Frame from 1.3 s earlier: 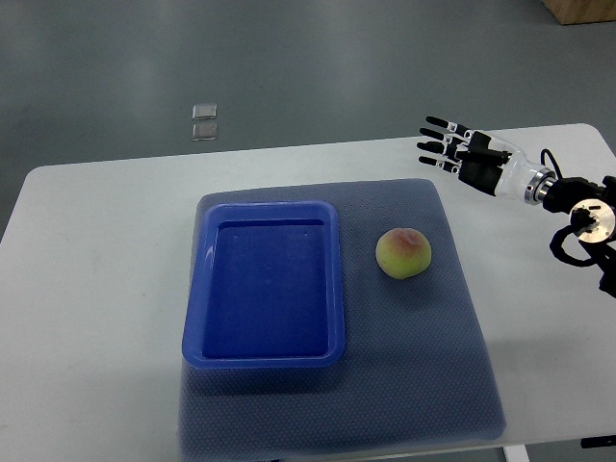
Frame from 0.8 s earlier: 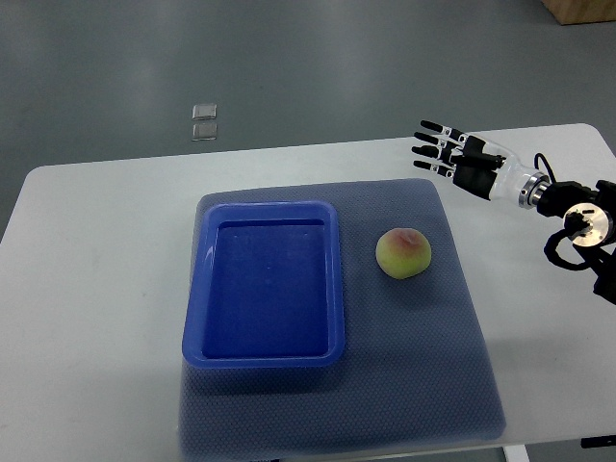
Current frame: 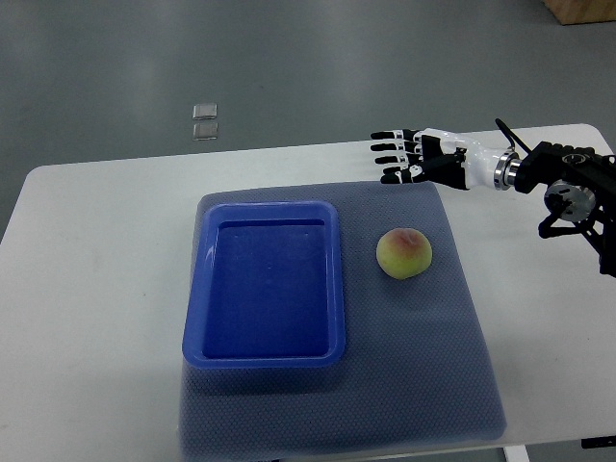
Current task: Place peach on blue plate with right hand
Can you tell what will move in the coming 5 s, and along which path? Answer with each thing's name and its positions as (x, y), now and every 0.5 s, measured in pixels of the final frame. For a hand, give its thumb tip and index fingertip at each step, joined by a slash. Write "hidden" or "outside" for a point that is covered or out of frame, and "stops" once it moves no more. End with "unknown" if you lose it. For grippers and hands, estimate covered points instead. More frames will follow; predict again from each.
yellow-red peach: (403, 253) (403, 253) (403, 253) (403, 253) (400, 251) (379, 225) (300, 229) (269, 264) (269, 287) stops
black and white robot hand: (383, 177)/(372, 136) (396, 217)/(364, 163) (410, 259)/(362, 209) (417, 283)/(369, 236) (412, 275)/(375, 234) (388, 248)/(356, 206) (311, 253)/(276, 208) (282, 287)/(245, 241) (290, 299)/(240, 248) (325, 264)/(280, 214) (365, 218)/(330, 173)

